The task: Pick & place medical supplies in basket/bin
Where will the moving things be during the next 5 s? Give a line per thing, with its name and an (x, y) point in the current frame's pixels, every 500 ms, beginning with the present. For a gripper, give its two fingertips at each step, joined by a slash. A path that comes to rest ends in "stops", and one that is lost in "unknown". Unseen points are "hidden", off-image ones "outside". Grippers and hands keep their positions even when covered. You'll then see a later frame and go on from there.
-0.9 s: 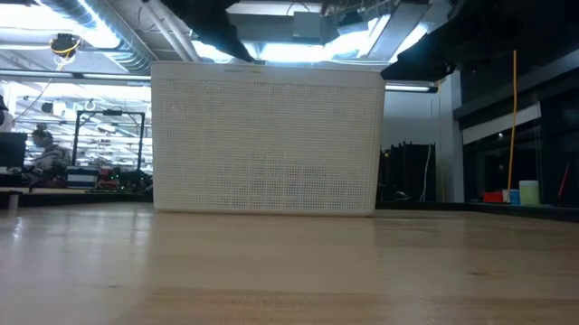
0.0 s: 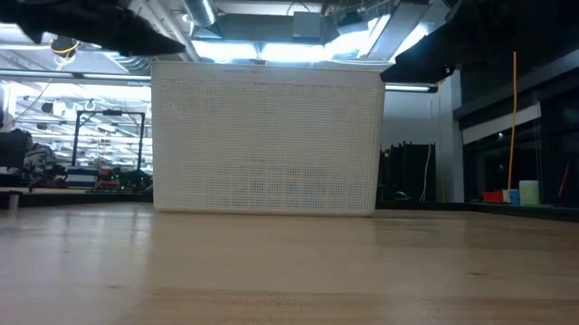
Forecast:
robot's left gripper: (186, 49)/(186, 49) (165, 48)/(165, 48) (158, 54)/(158, 54) (153, 34)/(153, 34) stops
robot's right gripper: (393, 59)/(379, 75) (393, 58)/(379, 74) (393, 57)/(379, 73) (386, 38)/(377, 49) (442, 31)/(441, 31) (479, 45)/(479, 45) (475, 36)/(474, 36) (490, 37)/(490, 37) (530, 41)/(529, 41) stops

